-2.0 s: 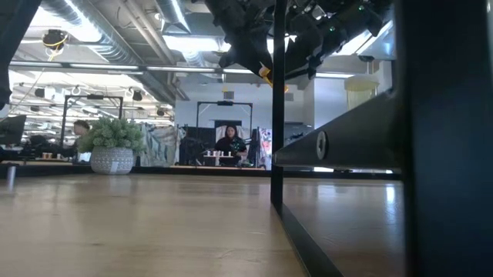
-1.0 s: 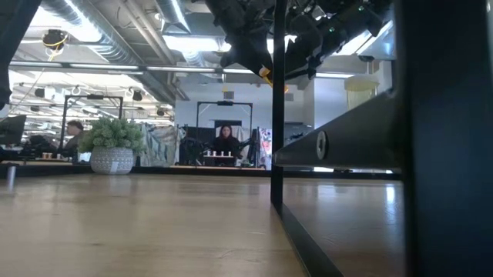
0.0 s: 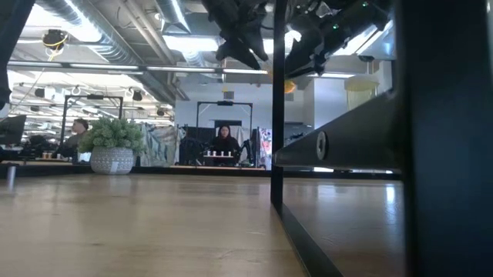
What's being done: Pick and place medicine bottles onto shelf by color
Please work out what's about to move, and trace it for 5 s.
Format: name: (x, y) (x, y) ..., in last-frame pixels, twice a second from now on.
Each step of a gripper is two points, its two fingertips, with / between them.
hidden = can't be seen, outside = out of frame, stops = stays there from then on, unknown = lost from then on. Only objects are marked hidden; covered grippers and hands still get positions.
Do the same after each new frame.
orange pill bottle: (282, 80) (315, 58) hidden hidden hidden hidden hidden hidden hidden hidden hidden
robot's left gripper: (262, 68)/(268, 60) (255, 54)/(261, 46) (255, 54)/(261, 46) (261, 48)/(267, 38) (295, 2)/outside outside outside (388, 3)/outside outside outside outside
robot's right gripper: (273, 77)/(275, 79) (305, 59)/(307, 62) (364, 16)/(363, 23) outside outside outside outside outside outside outside outside/(491, 15)

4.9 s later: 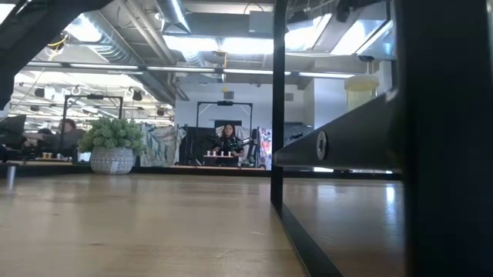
robot's left gripper: outside (404, 4)/outside (413, 1)/outside outside outside outside outside outside outside outside (422, 1)/outside
robot's right gripper: outside outside/(466, 1) outside outside outside outside outside outside outside outside outside

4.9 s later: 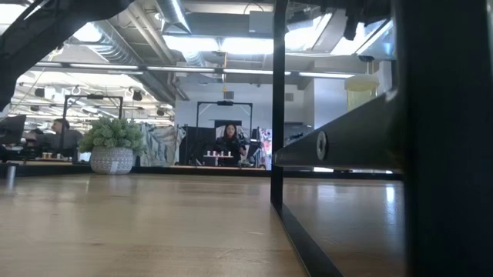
robot's left gripper: outside (418, 10)/(425, 1) (417, 14)/(423, 6) (418, 13)/(425, 4) (417, 16)/(423, 7) (415, 18)/(422, 10) (412, 21)/(421, 11) (407, 25)/(420, 11) (382, 21)/(392, 8) (372, 12)/outside (359, 25)/(369, 15)
robot's right gripper: outside outside/(417, 3) outside outside/(409, 10) outside/(408, 10) (419, 1)/(410, 9) (418, 2)/(409, 10) (423, 3)/(414, 12) (444, 8)/(436, 17) outside outside

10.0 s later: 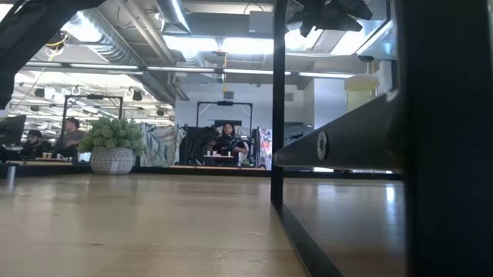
robot's left gripper: (361, 27)/(371, 16) (361, 27)/(371, 16) (361, 27)/(371, 16) (361, 27)/(371, 16) (361, 27)/(371, 17) (354, 11)/(362, 1) outside outside outside outside outside

